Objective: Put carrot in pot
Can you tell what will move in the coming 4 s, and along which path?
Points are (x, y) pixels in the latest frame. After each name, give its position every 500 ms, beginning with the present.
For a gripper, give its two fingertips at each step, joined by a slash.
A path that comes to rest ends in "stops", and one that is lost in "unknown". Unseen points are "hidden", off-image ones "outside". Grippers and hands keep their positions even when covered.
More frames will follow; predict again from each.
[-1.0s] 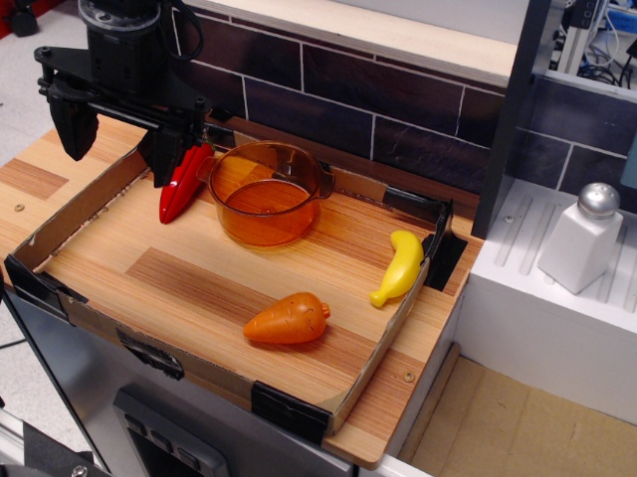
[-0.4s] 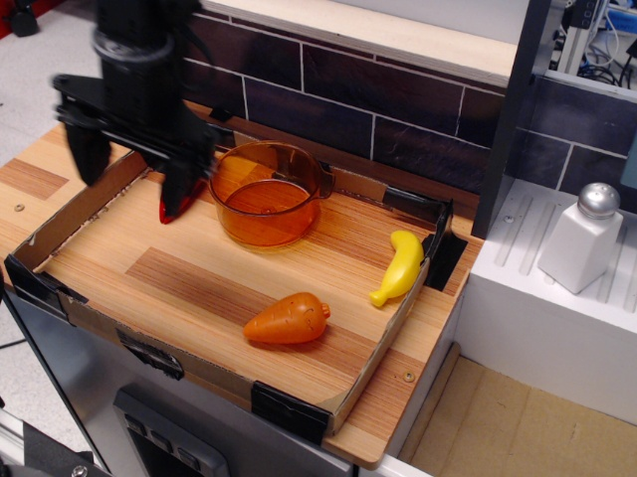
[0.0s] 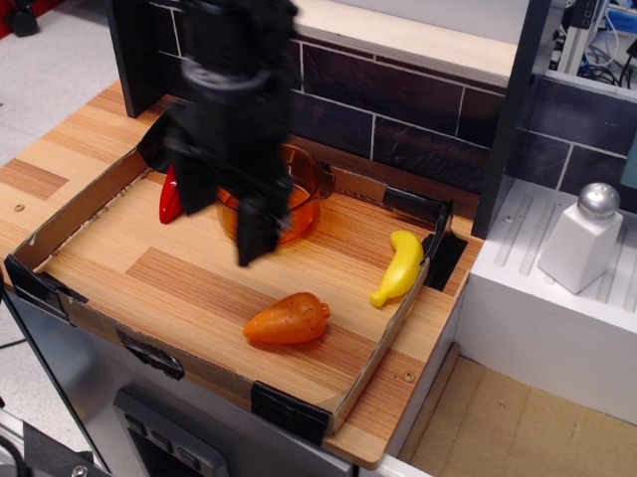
orange toy carrot: (289, 320) (289, 320) (289, 320) (289, 320) (282, 322) (270, 206) (258, 121) (238, 152) (264, 204)
black robot gripper: (191, 214)/(245, 265) (266, 245)/(300, 315) (281, 265)/(308, 339) (270, 289)/(293, 362) (268, 307)/(285, 359) (255, 197)/(285, 238) (242, 116)/(279, 148) (218, 134)/(255, 165) (218, 121)/(272, 162)

